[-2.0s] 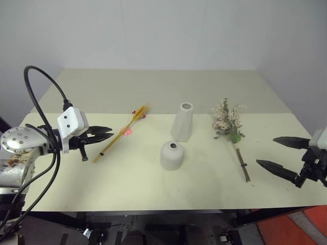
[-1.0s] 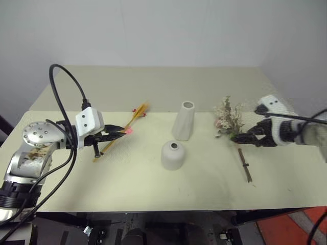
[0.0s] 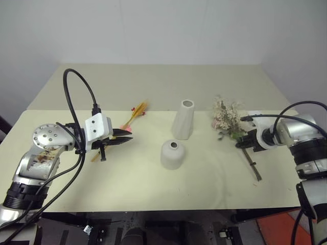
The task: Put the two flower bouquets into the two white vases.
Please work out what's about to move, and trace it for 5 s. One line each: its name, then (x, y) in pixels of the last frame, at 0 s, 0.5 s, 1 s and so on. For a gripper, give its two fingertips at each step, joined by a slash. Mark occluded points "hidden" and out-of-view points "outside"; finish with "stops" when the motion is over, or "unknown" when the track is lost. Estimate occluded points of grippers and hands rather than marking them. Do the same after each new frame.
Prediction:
cream and green flower bouquet: (232, 129) (232, 79) (232, 29) (223, 29) (215, 36) (206, 43) (199, 61) (195, 72) stops
left gripper: (132, 133)/(133, 138) (131, 133)/(132, 137) (130, 132)/(131, 137) (131, 132)/(132, 137) (132, 133)/(133, 137) (134, 133)/(134, 137) (121, 127)/(126, 131) (105, 121)/(116, 124) (107, 121)/(119, 127) (110, 118)/(126, 127) (114, 126)/(130, 136)
right gripper: (236, 146)/(239, 141) (224, 97)/(228, 95) (212, 49)/(217, 50) (197, 53)/(207, 53) (184, 67)/(201, 66) (171, 81)/(195, 78) (188, 100)/(208, 91) (207, 117)/(225, 103) (205, 121)/(223, 109) (206, 125)/(225, 112) (206, 123)/(225, 109)

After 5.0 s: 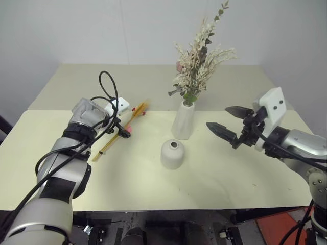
cream and green flower bouquet: (195, 72) (195, 72) (195, 72) (195, 72) (195, 72) (195, 72) (195, 72) (196, 74) (200, 78) stops
yellow wheat bouquet with pink flowers: (125, 130) (126, 129) (138, 68) (148, 44) (179, 58) (184, 65) (188, 72) (192, 78) (193, 81) (193, 83) (194, 88)
left gripper: (114, 126)/(130, 136) (122, 129)/(125, 132) (134, 82)/(136, 84) (152, 44)/(156, 46) (183, 80)/(186, 82) (186, 87)/(189, 89) (189, 92)/(191, 94) (190, 99)/(193, 101) (191, 103)/(194, 105) (192, 105)/(195, 107) (191, 108)/(194, 112)
right gripper: (206, 123)/(225, 109) (206, 122)/(225, 109) (226, 142)/(242, 120) (242, 157)/(258, 135) (244, 160)/(262, 140) (243, 159)/(262, 139) (242, 158)/(261, 139) (241, 157)/(260, 137) (239, 157)/(258, 137) stops

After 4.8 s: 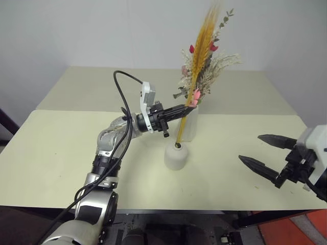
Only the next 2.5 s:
yellow wheat bouquet with pink flowers: (194, 84) (194, 94) (195, 104) (189, 103) stops
left gripper: (192, 106)/(195, 108) (189, 111)/(193, 119) (186, 116)/(191, 130) (140, 114)/(147, 135) (99, 109)/(109, 133) (97, 109)/(107, 133)
right gripper: (238, 156)/(257, 137) (238, 156)/(257, 137) (238, 156)/(258, 137) (251, 158)/(270, 138) (270, 158)/(287, 137) (271, 151)/(287, 129)

